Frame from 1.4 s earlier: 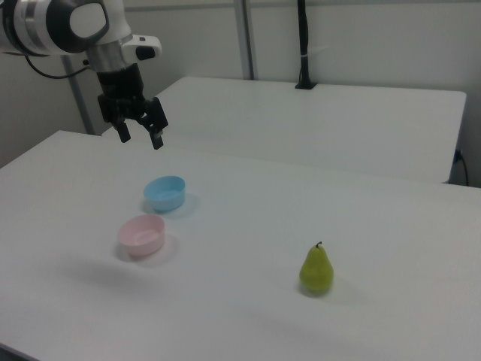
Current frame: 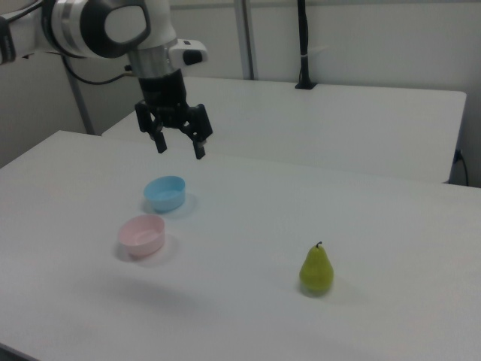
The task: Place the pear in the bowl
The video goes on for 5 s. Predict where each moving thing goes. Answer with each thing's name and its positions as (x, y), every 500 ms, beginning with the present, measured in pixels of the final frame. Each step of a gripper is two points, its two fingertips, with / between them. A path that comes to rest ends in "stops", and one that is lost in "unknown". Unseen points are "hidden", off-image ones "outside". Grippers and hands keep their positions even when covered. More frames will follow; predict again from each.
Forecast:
green pear: (316, 271) (316, 271) (316, 271) (316, 271) (318, 271) (320, 270) (318, 264) (283, 235) (208, 218) (162, 216) (139, 222)
gripper: (201, 157)/(166, 152) (244, 171)/(207, 165) (284, 199)/(246, 193) (318, 235)/(278, 229) (336, 263)/(296, 257) (336, 276)/(307, 271) (335, 271)/(309, 267) (298, 236)/(274, 233) (216, 220)/(195, 218) (161, 219)/(142, 218) (145, 225)/(127, 225)

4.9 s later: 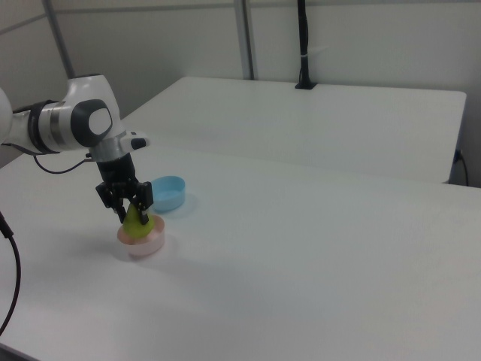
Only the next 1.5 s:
green pear: (138, 221) (139, 224) (140, 228) (141, 231)
gripper: (145, 223)/(127, 222) (151, 226)/(129, 225) (154, 205)/(125, 204) (154, 165)/(125, 164)

